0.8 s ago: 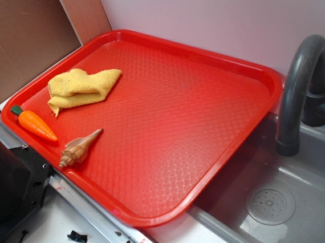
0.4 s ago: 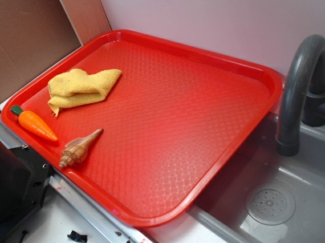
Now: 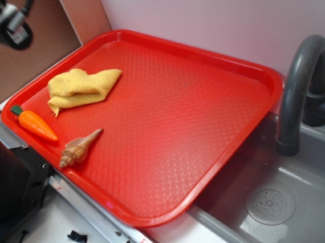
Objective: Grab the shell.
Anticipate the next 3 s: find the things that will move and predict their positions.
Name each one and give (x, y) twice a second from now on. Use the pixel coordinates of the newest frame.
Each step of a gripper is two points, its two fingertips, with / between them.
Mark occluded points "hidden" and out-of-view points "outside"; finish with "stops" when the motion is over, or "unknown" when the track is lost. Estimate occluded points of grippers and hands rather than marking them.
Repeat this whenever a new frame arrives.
tan spiral seashell: (79, 149) (79, 149) (79, 149) (79, 149) (80, 148) (70, 123) (58, 36)
orange toy carrot: (35, 124) (35, 124) (35, 124) (33, 122) (36, 116) (33, 121) (34, 121)
robot's right gripper: outside/(23, 35) (31, 71)/(59, 81) (47, 114)/(71, 129) (59, 137)/(82, 156) (67, 148)/(87, 166) (60, 138)/(75, 150) (51, 46)/(68, 53)

